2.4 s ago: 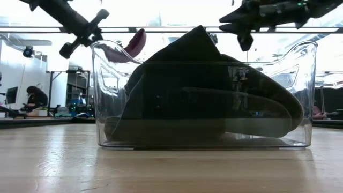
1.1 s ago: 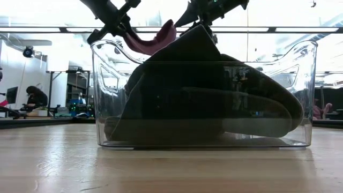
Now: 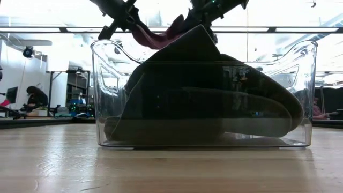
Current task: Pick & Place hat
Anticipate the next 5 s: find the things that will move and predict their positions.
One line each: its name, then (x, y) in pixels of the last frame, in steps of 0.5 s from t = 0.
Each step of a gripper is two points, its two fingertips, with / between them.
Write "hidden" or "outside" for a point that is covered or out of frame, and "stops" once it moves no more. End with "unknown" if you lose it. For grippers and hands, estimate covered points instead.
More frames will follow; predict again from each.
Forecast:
maroon knit hat: (160, 36) (166, 32) (176, 30) (183, 28) hidden hidden hidden hidden hidden hidden hidden
robot's left gripper: (140, 30)/(140, 30) (140, 28)/(142, 24) (111, 34)/(114, 32) (106, 39)/(108, 37) (102, 50)/(105, 48) (99, 57)/(102, 55) stops
robot's right gripper: (177, 33)/(178, 33) (183, 36)/(183, 36) (195, 26)/(195, 26) (191, 42)/(191, 42) (186, 69)/(186, 69) (187, 80)/(187, 80) (186, 86)/(186, 86) (189, 85)/(188, 88) (186, 66)/(184, 70) (174, 75)/(174, 75) (174, 83)/(174, 83)

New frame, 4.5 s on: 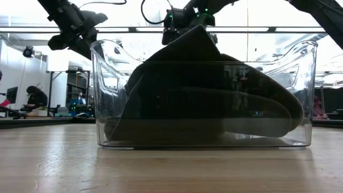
robot's right gripper: (174, 75)/(174, 75) (174, 83)/(174, 83) (177, 49)/(177, 49) (179, 57)/(179, 57) (175, 60)/(175, 60) (184, 57)/(182, 62) (186, 31)/(182, 40) (177, 54)/(173, 62) (166, 66)/(162, 72) (160, 79)/(158, 83) (160, 81)/(159, 82)

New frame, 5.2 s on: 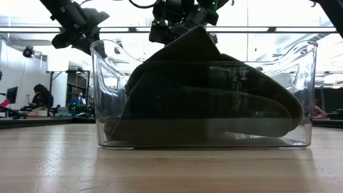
robot's left gripper: (101, 56)/(104, 55) (101, 56)/(104, 54) (102, 56)/(105, 54) (102, 56)/(105, 54) (102, 55)/(105, 54) (102, 55)/(105, 54) (102, 55)/(105, 54) (102, 55)/(104, 54) (107, 38)/(108, 35) (96, 56)/(96, 53) (94, 34)/(93, 30)
robot's right gripper: (160, 82)/(160, 82) (174, 67)/(174, 67) (177, 79)/(177, 79) (188, 71)/(184, 75) (169, 59)/(168, 59) (160, 93)/(160, 93) (161, 95)/(160, 95) (179, 42)/(179, 43) (213, 30)/(213, 31) (249, 37)/(248, 39) (265, 38)/(264, 39)

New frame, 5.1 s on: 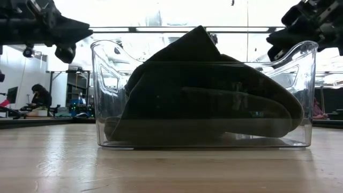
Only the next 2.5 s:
robot's left gripper: (92, 34)/(91, 30) (84, 34)/(82, 30) (89, 52)/(87, 50) (89, 56)/(88, 53) stops
robot's right gripper: (268, 37)/(267, 39) (284, 27)/(282, 29) (280, 43)/(278, 44) (262, 64)/(261, 65) (262, 51)/(261, 52) (264, 53)/(263, 54)

